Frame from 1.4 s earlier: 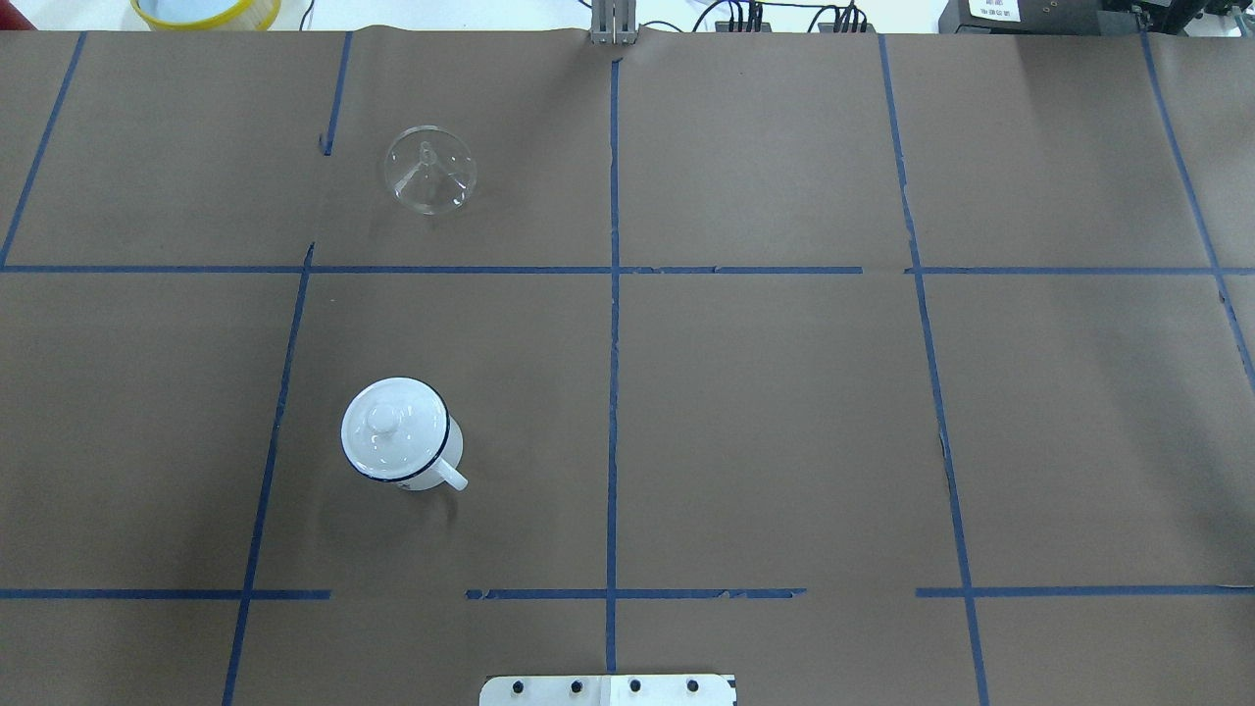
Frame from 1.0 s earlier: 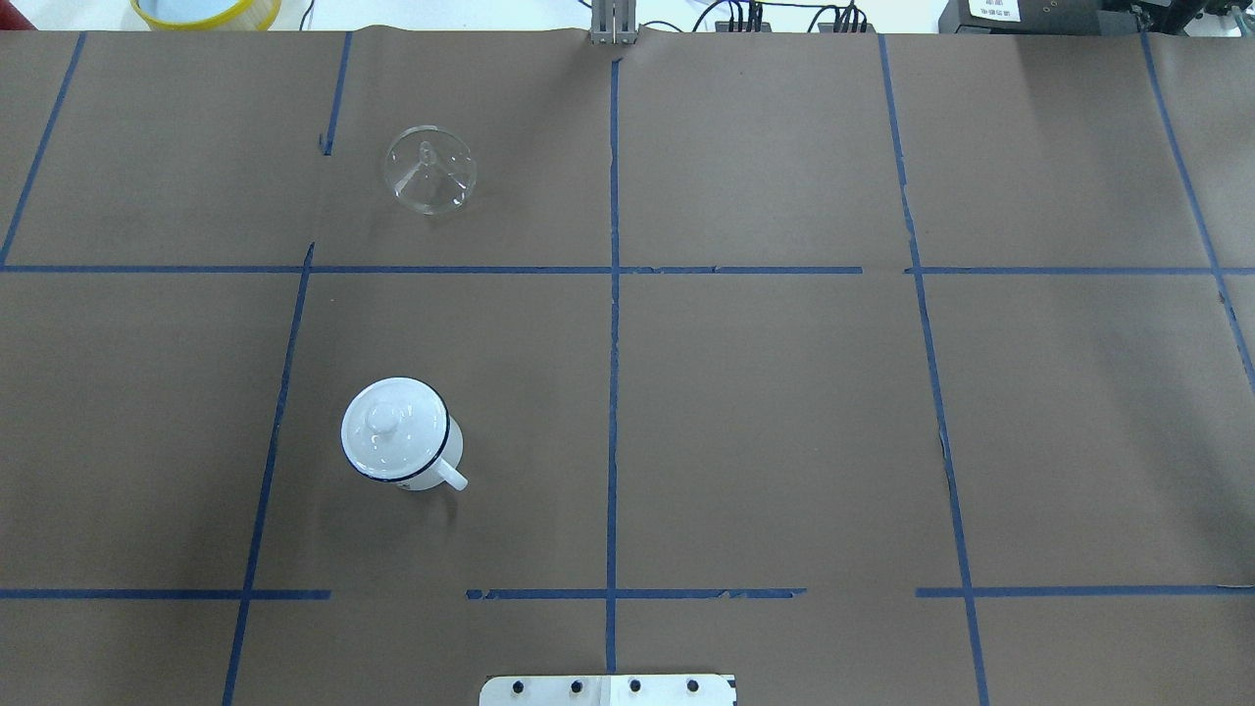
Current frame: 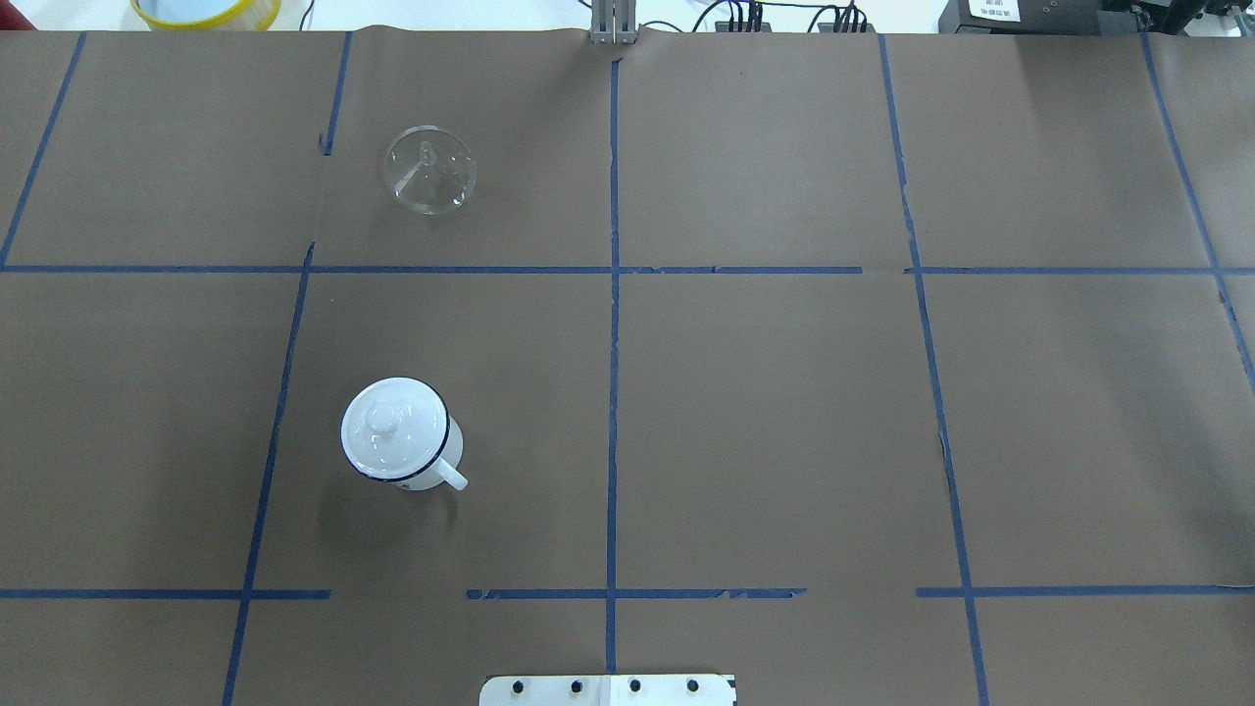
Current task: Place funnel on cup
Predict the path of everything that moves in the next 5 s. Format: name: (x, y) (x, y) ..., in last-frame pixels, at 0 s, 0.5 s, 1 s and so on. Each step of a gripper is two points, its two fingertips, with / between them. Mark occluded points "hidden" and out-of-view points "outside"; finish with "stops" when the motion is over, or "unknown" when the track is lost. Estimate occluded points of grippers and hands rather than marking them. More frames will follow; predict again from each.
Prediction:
white lid with knob: (394, 428) (394, 428) (394, 428) (394, 428) (394, 428) (394, 428) (395, 428) (396, 428) (397, 425) (345, 387) (223, 390)
robot's left gripper: outside outside (74, 239)/(155, 231) (236, 349)/(318, 335) (312, 384)/(398, 370) (331, 409)/(414, 395) (342, 420)/(419, 407) (351, 422)/(418, 411) (374, 419)/(406, 414) (344, 378)/(378, 373) (162, 379)/(199, 380)

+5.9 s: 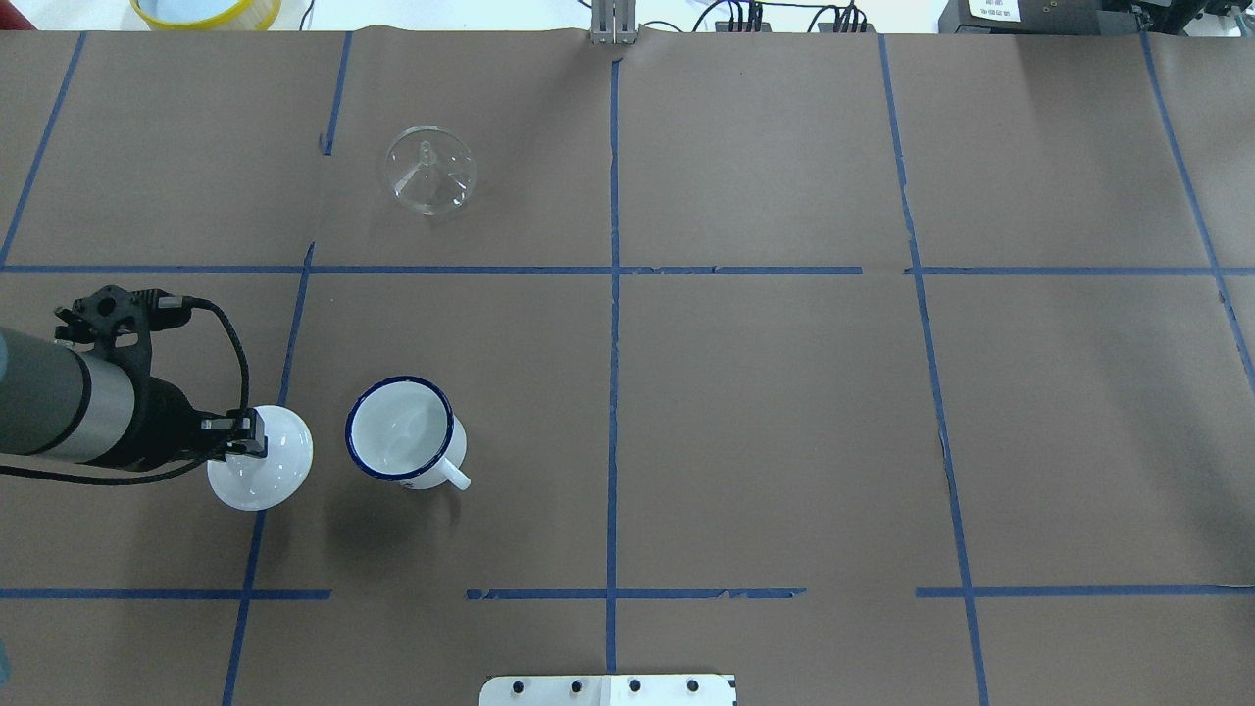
white lid with knob: (259, 457) (282, 476) (290, 488) stops
clear glass funnel: (429, 171) (429, 171) (429, 171) (429, 171) (429, 171) (429, 171) (429, 171) (429, 171) (431, 172) (449, 154) (443, 148)
robot's left gripper: (228, 449)/(260, 446) (257, 471)/(287, 467) (266, 484)/(295, 480) (243, 484)/(310, 473) (209, 378)/(284, 352) (295, 237)/(346, 177) (388, 179)/(401, 106) (423, 175)/(427, 107) (436, 151)/(437, 122) (454, 103)/(454, 100) (466, 88)/(467, 84)

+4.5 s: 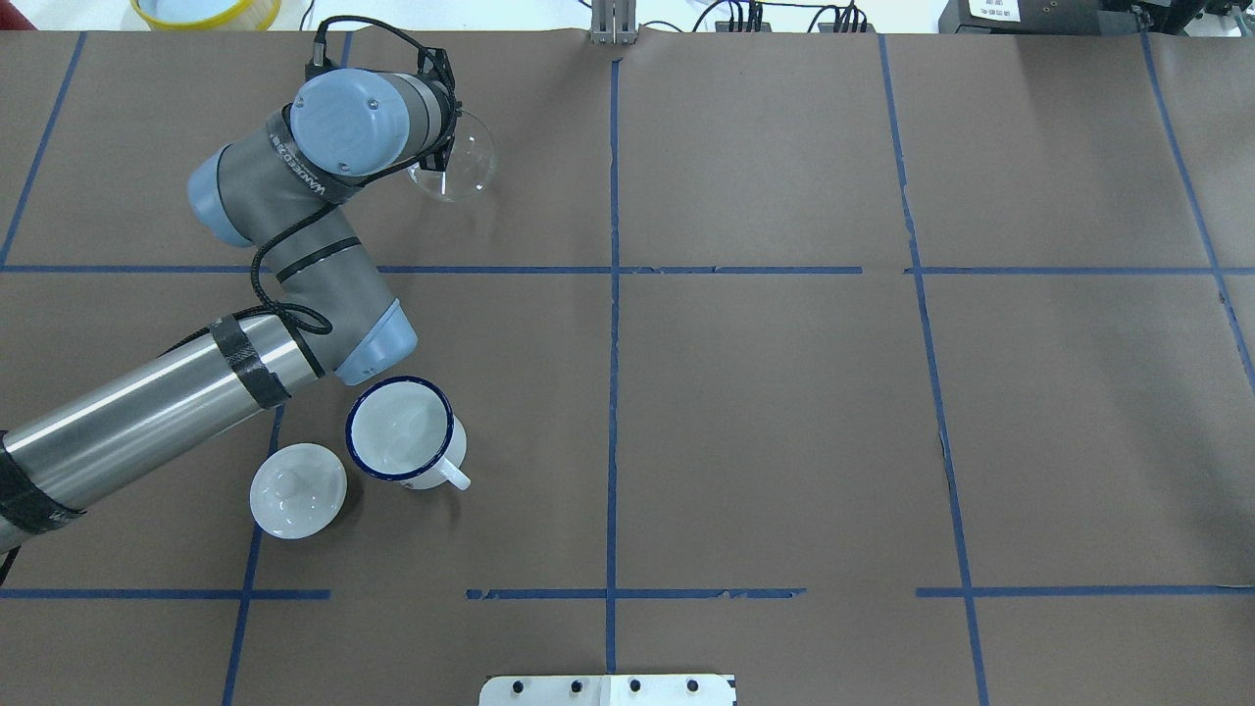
clear glass funnel: (449, 157) (447, 140) (400, 246) (378, 336) (391, 396) (401, 422) stops
robot's left gripper: (453, 109)/(453, 105) (466, 84)/(467, 80) (445, 197)/(448, 193) (433, 310)/(437, 308) (448, 382)/(452, 380) (452, 415)/(456, 414) (456, 422)/(460, 421) (436, 427)/(475, 415) (367, 382)/(454, 363) (142, 284)/(231, 284) outside

